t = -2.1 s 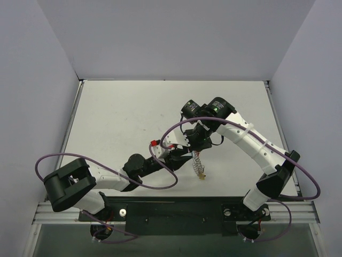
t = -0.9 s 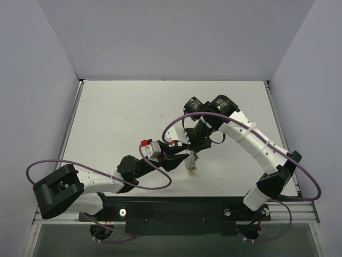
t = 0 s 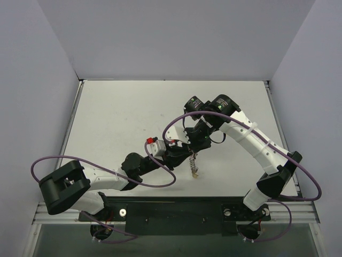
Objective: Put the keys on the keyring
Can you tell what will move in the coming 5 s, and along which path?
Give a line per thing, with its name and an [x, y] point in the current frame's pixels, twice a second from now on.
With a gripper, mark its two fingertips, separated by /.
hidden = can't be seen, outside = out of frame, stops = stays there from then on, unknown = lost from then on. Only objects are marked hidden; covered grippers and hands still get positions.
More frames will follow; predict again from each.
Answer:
large metal keyring with blue handle: [193, 159] [191, 158] [189, 160] [191, 159] [191, 159] [192, 158] [191, 159] [190, 160] [188, 157] [185, 152] [176, 153]
robot's left gripper: [191, 149]/[192, 152] [192, 149]/[193, 152] [193, 149]/[193, 151] [193, 149]/[193, 151] [193, 149]/[193, 150] [192, 148]/[193, 150] [193, 149]/[193, 150] [193, 150]/[193, 150] [187, 152]/[187, 152] [182, 143]/[182, 143] [180, 141]/[180, 141]
robot's right gripper: [195, 152]/[194, 150] [195, 152]/[194, 150] [195, 152]/[195, 150] [195, 152]/[195, 151] [195, 152]/[195, 151] [195, 152]/[195, 151] [195, 152]/[195, 151] [195, 152]/[195, 150] [196, 149]/[194, 142] [196, 147]/[194, 140] [191, 148]/[188, 142]

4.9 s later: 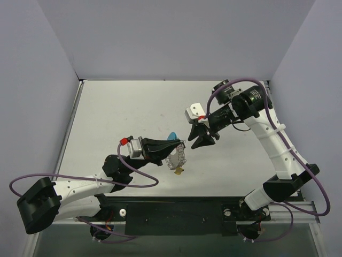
large metal keyring with blue handle: [176, 153] [177, 153] [179, 152] [177, 153] [178, 154] [182, 152] [179, 154] [178, 155] [178, 156] [179, 155] [183, 154]
robot's left gripper: [180, 141]/[180, 141] [180, 141]/[180, 141] [180, 141]/[180, 141] [181, 142]/[181, 142] [181, 143]/[181, 143] [181, 143]/[181, 143] [180, 142]/[180, 142] [180, 143]/[180, 143] [181, 144]/[181, 144] [181, 144]/[181, 144] [171, 139]/[174, 146]
robot's right gripper: [191, 147]/[188, 141] [190, 150]/[187, 145] [189, 148]/[187, 143] [188, 147]/[186, 142] [186, 146]/[185, 144] [185, 150]/[185, 148] [186, 150]/[185, 144] [187, 148]/[184, 141] [184, 150]/[182, 146] [183, 149]/[182, 147] [185, 148]/[185, 146]

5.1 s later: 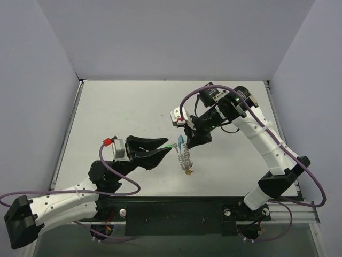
robot's left gripper: [167, 139]/[171, 147] [181, 146]/[184, 151] [185, 143]/[188, 148] [188, 144]/[189, 147] [190, 144]/[190, 145] [187, 147]/[187, 147] [176, 144]/[176, 144] [178, 143]/[178, 143] [178, 144]/[178, 144] [178, 145]/[178, 145] [169, 139]/[174, 148]
robot's right gripper: [188, 148]/[187, 146] [191, 147]/[190, 145] [191, 147]/[191, 145] [191, 147]/[191, 145] [191, 147]/[191, 145] [192, 148]/[190, 142] [188, 146]/[185, 139] [184, 148]/[181, 141] [182, 149]/[181, 145] [181, 148]/[180, 147] [184, 150]/[184, 148]

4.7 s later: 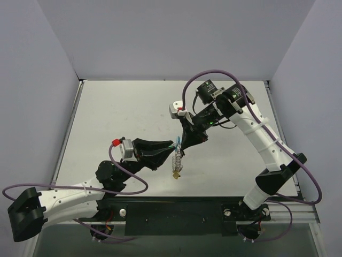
robot's left gripper: [172, 141]/[174, 146] [174, 139]/[179, 147] [181, 145]/[183, 150] [185, 148]/[185, 149] [185, 149]/[185, 149] [184, 145]/[185, 147] [184, 146]/[185, 148] [185, 148]/[185, 148] [175, 146]/[175, 146] [173, 141]/[173, 141] [172, 140]/[172, 140]
robot's right gripper: [182, 148]/[181, 146] [185, 151]/[184, 149] [185, 150]/[185, 149] [186, 151]/[185, 149] [186, 151]/[186, 149] [186, 151]/[185, 149] [186, 151]/[185, 149] [186, 152]/[185, 149] [186, 150]/[184, 144] [180, 143]/[179, 139] [179, 144]/[177, 139]

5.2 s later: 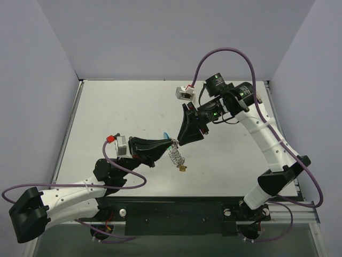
large metal keyring with blue handle: [174, 151] [175, 152] [171, 153] [171, 152] [170, 151] [166, 151] [163, 150] [164, 144] [193, 130] [221, 129] [223, 144]
robot's left gripper: [172, 140]/[172, 140] [171, 140]/[171, 140] [170, 140]/[170, 140] [169, 140]/[169, 140] [168, 140]/[168, 140] [167, 140]/[167, 140] [162, 141]/[162, 141] [164, 128]/[164, 128] [194, 116]/[194, 116] [224, 115]/[224, 115] [215, 155]/[215, 155]
robot's right gripper: [179, 144]/[177, 140] [177, 144]/[177, 143] [176, 148]/[175, 147] [174, 147]/[174, 146] [172, 143]/[172, 142] [168, 142]/[168, 142] [171, 137]/[171, 134] [203, 133]/[207, 129] [231, 136]/[238, 134] [237, 136]/[244, 135] [236, 138]/[243, 137]

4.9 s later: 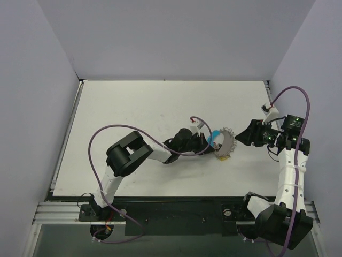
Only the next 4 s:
robot's left gripper: [214, 150]/[214, 150] [211, 147]/[217, 150] [152, 115]/[164, 117] [119, 130]/[134, 132] [115, 138]/[132, 141] [115, 137]/[131, 141] [114, 137]/[130, 141] [111, 137]/[129, 141] [110, 137]/[128, 141]
robot's right gripper: [236, 137]/[243, 136] [236, 142]/[244, 140] [241, 144]/[250, 142] [246, 137]/[260, 135] [251, 129]/[272, 132] [249, 131]/[269, 134] [246, 133]/[265, 136] [250, 134]/[269, 139] [249, 134]/[268, 140]

